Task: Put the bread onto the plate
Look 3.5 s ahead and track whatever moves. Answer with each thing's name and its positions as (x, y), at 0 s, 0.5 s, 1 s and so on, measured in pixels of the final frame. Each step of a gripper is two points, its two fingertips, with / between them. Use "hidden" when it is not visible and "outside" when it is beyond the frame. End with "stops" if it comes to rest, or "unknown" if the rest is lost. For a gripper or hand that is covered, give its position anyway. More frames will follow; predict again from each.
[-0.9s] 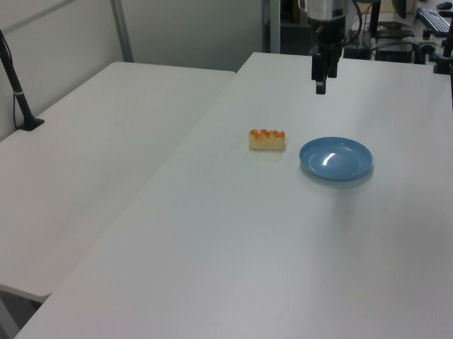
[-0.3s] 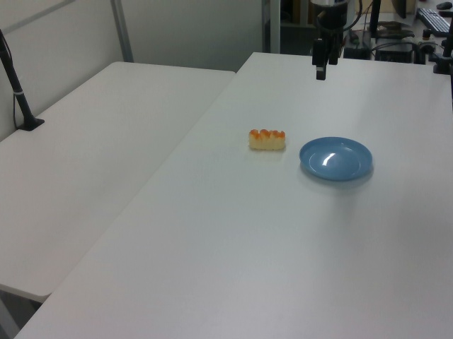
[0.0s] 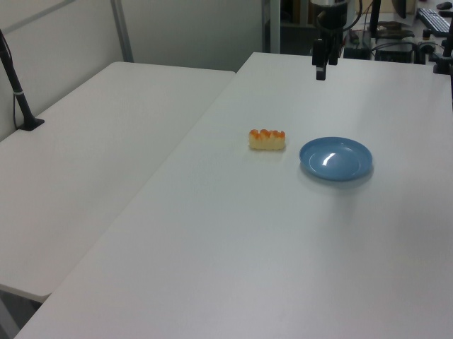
bread roll: (267, 140) (267, 140) (267, 140) (267, 140) (265, 131) (314, 128) (329, 148) (331, 160)
gripper: (333, 66)/(322, 80) (313, 69)/(302, 81) (273, 100)/(262, 114) (267, 128)/(259, 144) (262, 131)/(257, 143) (308, 114)/(304, 125) (334, 145)/(332, 159) (333, 131)/(330, 148)

